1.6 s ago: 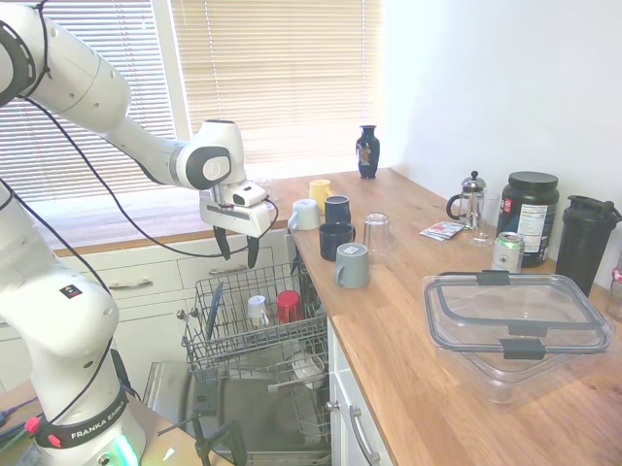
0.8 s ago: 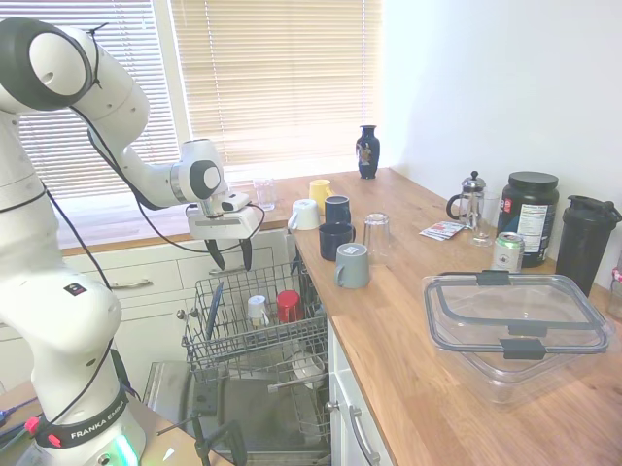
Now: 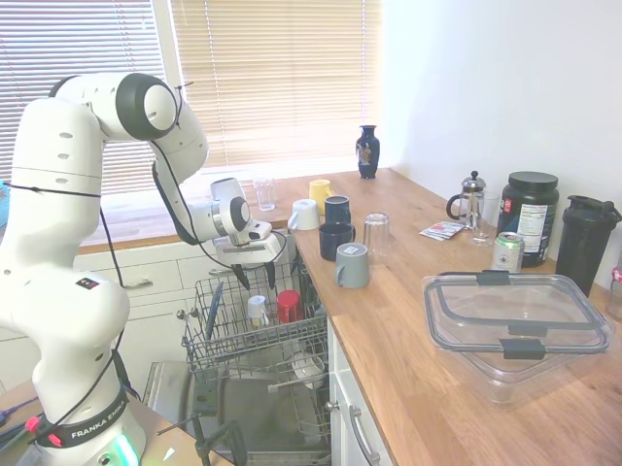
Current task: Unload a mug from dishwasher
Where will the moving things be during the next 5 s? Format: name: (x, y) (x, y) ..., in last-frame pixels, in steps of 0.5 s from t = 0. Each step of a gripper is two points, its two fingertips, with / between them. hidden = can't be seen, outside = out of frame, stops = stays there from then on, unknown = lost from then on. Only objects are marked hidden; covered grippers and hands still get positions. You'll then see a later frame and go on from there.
red mug: (289, 307) (289, 307) (289, 307) (288, 307) (288, 308) (288, 308) (290, 306) (291, 305) (290, 304) (287, 301) (281, 292)
gripper: (273, 285)/(250, 286) (285, 301)/(262, 301) (290, 304)/(267, 304) (295, 312)/(273, 312) (302, 314)/(280, 314) (301, 313)/(278, 313) (295, 312)/(281, 311) (291, 312)/(285, 312) (288, 312)/(287, 312) (285, 311)/(284, 311) (283, 297)/(282, 297)

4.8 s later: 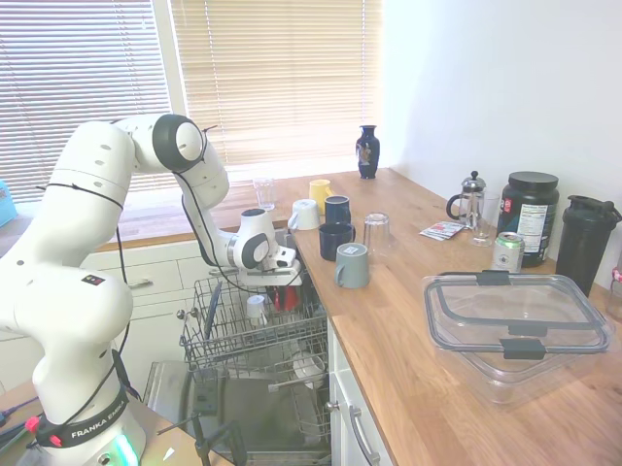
red mug: (284, 296) (278, 286) (272, 275) (267, 259) (270, 247) (288, 249) (308, 254) (327, 258) (341, 260) (360, 253) (365, 250)
gray-green mug: (352, 265) (352, 265) (352, 265) (352, 265) (352, 265) (352, 265) (352, 265) (357, 267) (363, 270) stops
clear faceted glass: (376, 235) (376, 235) (376, 235) (376, 235) (376, 235) (376, 235) (376, 235) (376, 235) (376, 235) (388, 234) (391, 233)
gripper: (282, 303)/(281, 303) (282, 293)/(281, 293) (269, 286)/(268, 286) (261, 270)/(260, 270) (263, 252)/(262, 252) (281, 257)/(280, 257) (298, 262)/(297, 262) (320, 266)/(319, 265) (334, 266)/(333, 266) (354, 263)/(353, 263) (357, 264)/(355, 263)

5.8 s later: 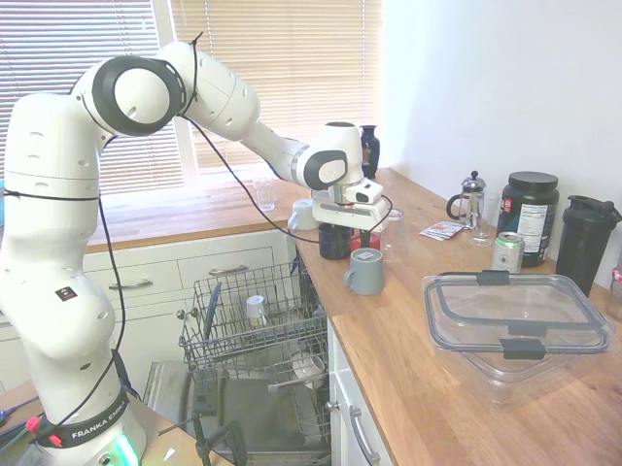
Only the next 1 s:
gripper: (361, 257)/(344, 254) (367, 235)/(341, 230) (337, 221)/(309, 217)

